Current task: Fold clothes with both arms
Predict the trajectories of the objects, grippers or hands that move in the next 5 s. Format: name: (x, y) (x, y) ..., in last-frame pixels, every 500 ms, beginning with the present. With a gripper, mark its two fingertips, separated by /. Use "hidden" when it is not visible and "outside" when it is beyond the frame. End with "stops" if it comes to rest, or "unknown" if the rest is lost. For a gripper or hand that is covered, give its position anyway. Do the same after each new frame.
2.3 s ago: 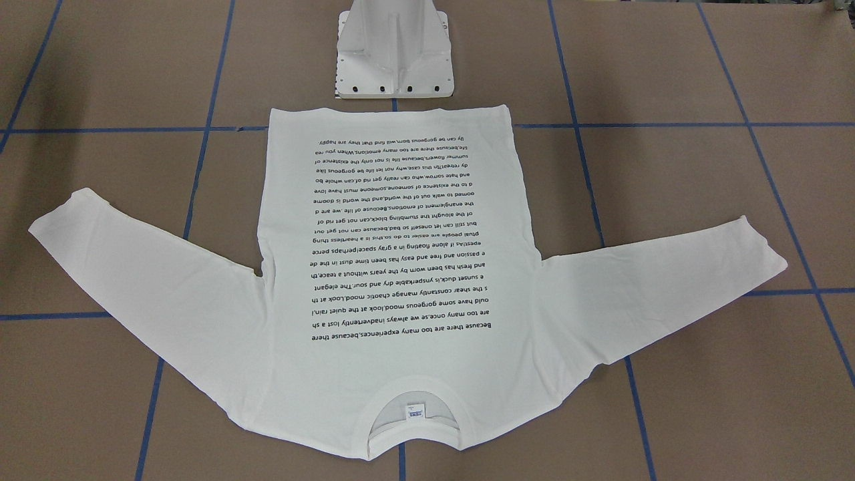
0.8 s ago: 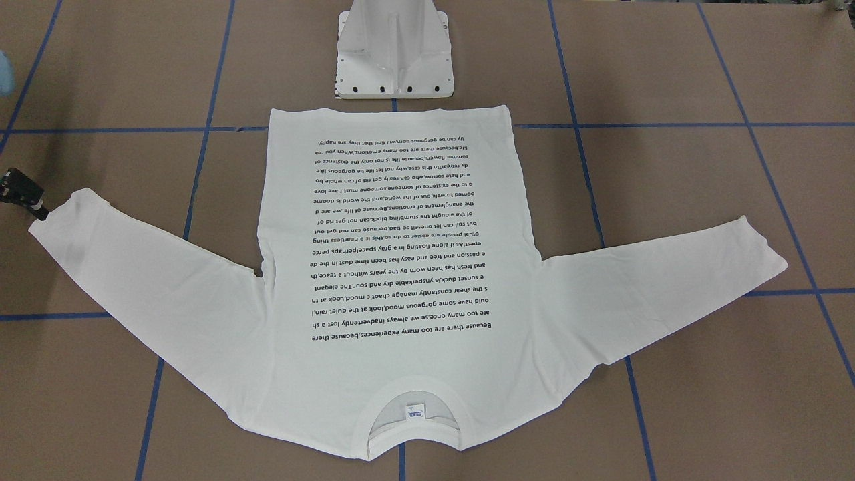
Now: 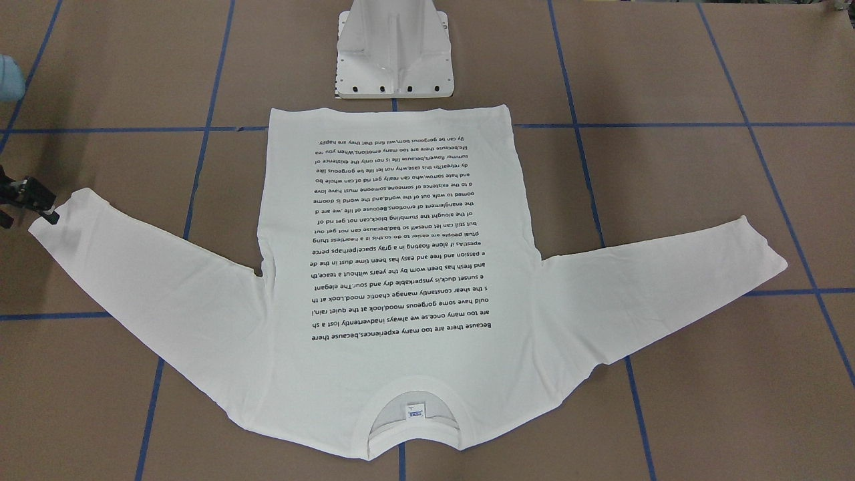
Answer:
white long-sleeve printed shirt: (402, 283) (402, 283) (402, 283) (402, 283) (401, 282) (406, 283) (414, 286) (420, 287) (425, 287) stops
robot's right gripper: (56, 222)/(14, 226) (58, 223)/(20, 226) (59, 228)/(35, 231) (47, 228)/(45, 228) (44, 214)/(43, 214) (72, 203)/(70, 203) (138, 209)/(136, 209) (301, 241)/(299, 240) (449, 272)/(447, 272) (493, 280)/(489, 279) (527, 281)/(490, 276)

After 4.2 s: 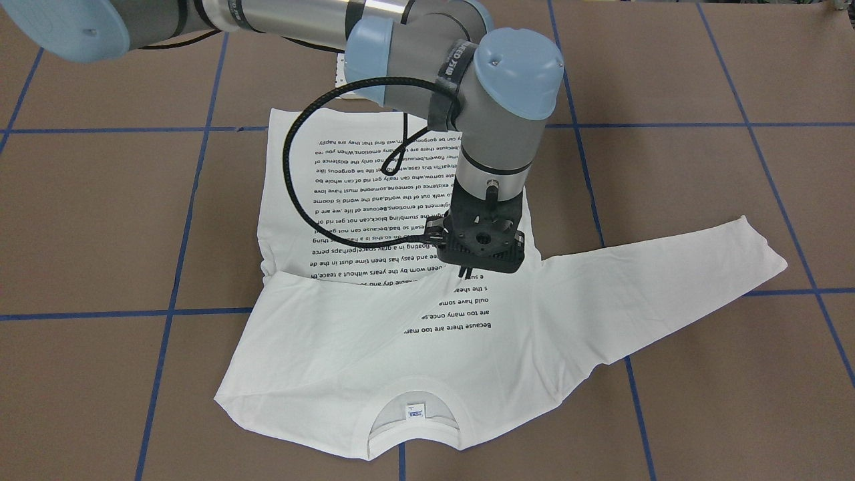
robot's left gripper: outside outside outside outside outside outside/(844, 192) outside/(814, 206) (823, 230)/(770, 222) (789, 235)/(742, 229) (775, 226)/(733, 221) (763, 225)/(727, 220)
robot's right gripper: (474, 275)/(472, 275) (512, 280)/(496, 278) (527, 288)/(473, 283) (460, 302)/(392, 302) (317, 320)/(244, 331) (98, 291)/(19, 313) outside outside stops

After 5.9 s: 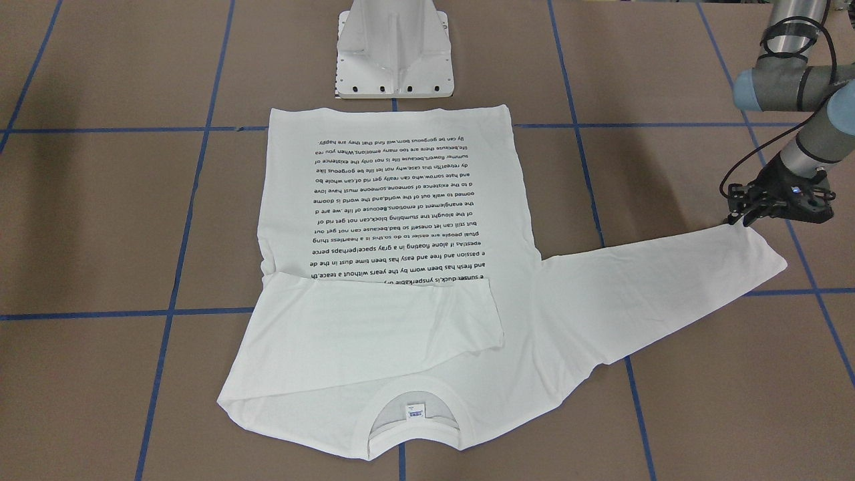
white long-sleeve printed shirt: (427, 287) (427, 288) (426, 288) (423, 288) (409, 287) (399, 287) stops
robot's left gripper: (746, 225)/(727, 222) (732, 222)/(731, 222) (729, 219)/(727, 218) (697, 232)/(695, 231) (583, 220)/(581, 220) (439, 215)/(438, 215) (361, 219)/(359, 219) (338, 217)/(311, 209) (385, 206)/(336, 189) (484, 215)/(434, 196) (571, 235)/(520, 211)
robot's right gripper: outside outside outside outside outside outside outside outside outside (100, 218)/(31, 231) (274, 238)/(214, 244)

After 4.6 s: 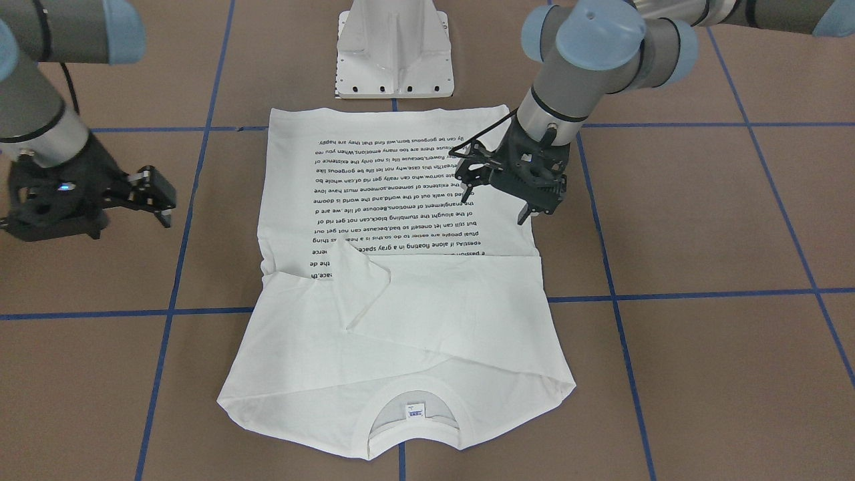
robot's left gripper: (512, 220)/(461, 200) (592, 240)/(542, 214) (633, 243)/(583, 214) (636, 243)/(585, 214) (636, 242)/(585, 213) (636, 241)/(586, 212) (636, 241)/(586, 212) (635, 240)/(585, 211) stops
robot's right gripper: (160, 223)/(94, 234) (310, 245)/(252, 249) (382, 269)/(333, 268) (399, 279)/(361, 280) (397, 277)/(367, 278) (393, 277)/(370, 277) (382, 278)/(381, 278) (356, 285)/(355, 285) (298, 291)/(297, 291) (279, 296)/(276, 296) (306, 283)/(268, 286)

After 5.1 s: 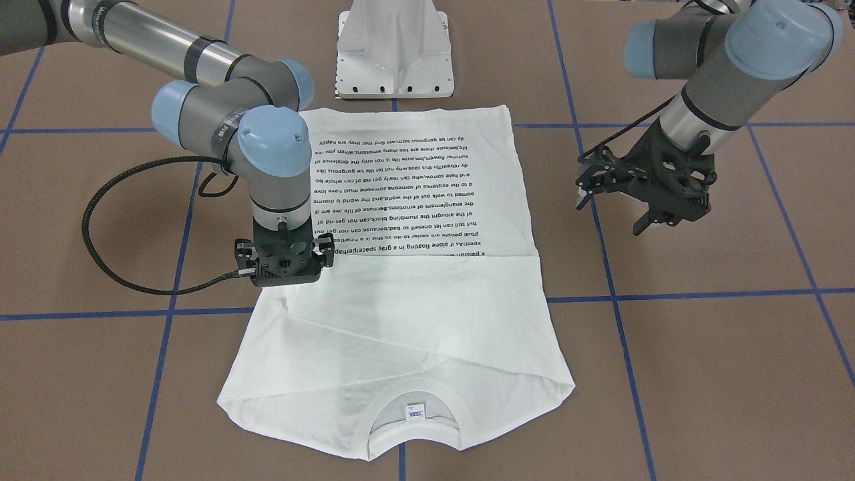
robot's left gripper: (632, 232)/(580, 208) (628, 201)/(577, 184) (570, 161)/(526, 150) (525, 131)/(487, 125) (517, 116)/(481, 112) (514, 114)/(480, 111) (512, 113)/(481, 110) (510, 113)/(483, 111) (506, 113)/(484, 112) (497, 112)/(490, 112) (489, 105)/(488, 105)
robot's right gripper: (309, 279)/(268, 283) (303, 216)/(251, 220) (310, 149)/(262, 150) (307, 124)/(264, 126) (306, 117)/(264, 120) (306, 117)/(264, 119) (306, 117)/(264, 119) (306, 116)/(264, 119) (306, 116)/(264, 119) (304, 117)/(262, 119) (294, 113)/(254, 115)

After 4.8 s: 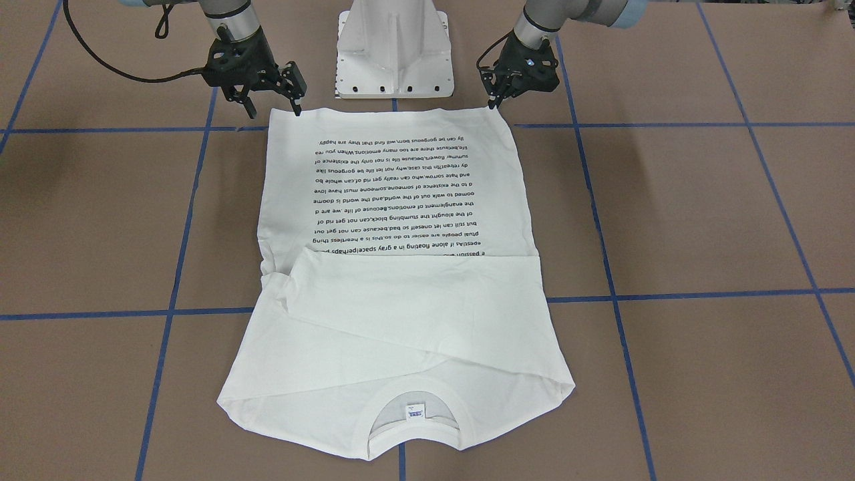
white long-sleeve printed shirt: (397, 286) (397, 286) (397, 286) (397, 286) (397, 286) (396, 274) (394, 255) (393, 239) (392, 238) (391, 237) (391, 254)
robot's left gripper: (492, 109)/(491, 109) (488, 103)/(487, 103) (487, 102)/(486, 102) (487, 103)/(486, 102) (486, 102)/(485, 102) (486, 102)/(485, 101) (486, 86)/(485, 86) (493, 37)/(492, 37) (506, 24)/(504, 24) (520, 79)/(519, 78) (541, 153)/(539, 152)
robot's right gripper: (298, 115)/(257, 118) (294, 110)/(257, 111) (289, 116)/(268, 115) (290, 118)/(267, 116) (289, 121)/(266, 118) (280, 120)/(276, 120) (271, 101)/(271, 101) (251, 47)/(251, 47) (243, 30)/(243, 30) (225, 83)/(225, 83) (210, 144)/(210, 144)

